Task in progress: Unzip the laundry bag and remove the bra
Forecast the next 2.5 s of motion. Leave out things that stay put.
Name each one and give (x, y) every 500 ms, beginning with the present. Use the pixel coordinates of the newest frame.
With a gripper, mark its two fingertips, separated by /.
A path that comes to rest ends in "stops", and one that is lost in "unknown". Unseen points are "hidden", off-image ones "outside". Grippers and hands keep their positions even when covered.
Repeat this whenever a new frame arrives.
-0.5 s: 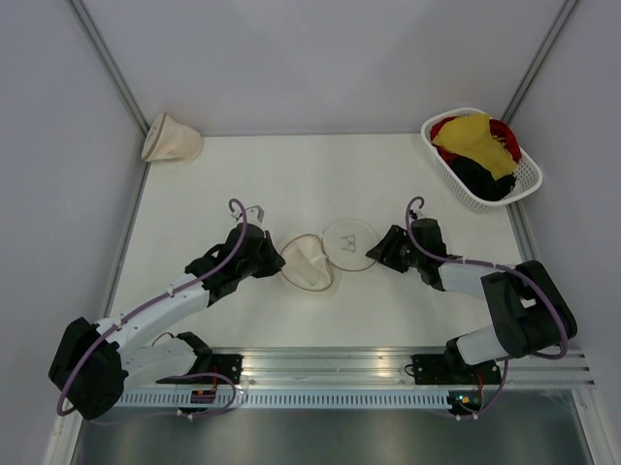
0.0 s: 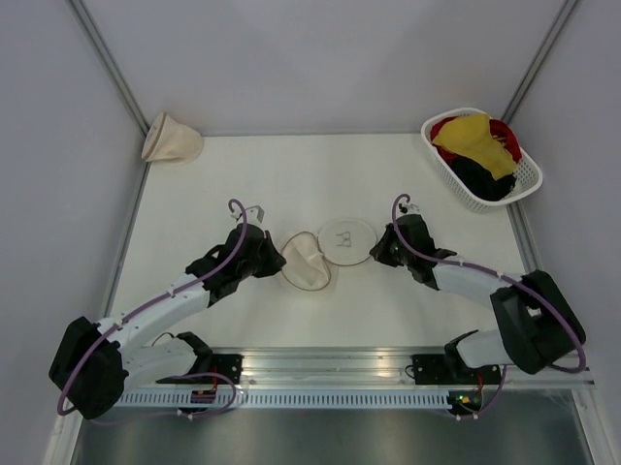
round white mesh laundry bag: (328, 255) (310, 261) (307, 263) stops
robot's left gripper: (284, 260)/(284, 260) (285, 257)/(285, 257) (278, 252)/(278, 252) (248, 255)/(275, 242) (242, 252)/(265, 245) (236, 247)/(257, 248)
robot's right gripper: (370, 251)/(370, 251) (318, 242)/(318, 242) (300, 295)/(301, 292) (289, 297)/(307, 267) (339, 242)/(370, 224) (349, 240)/(381, 226)

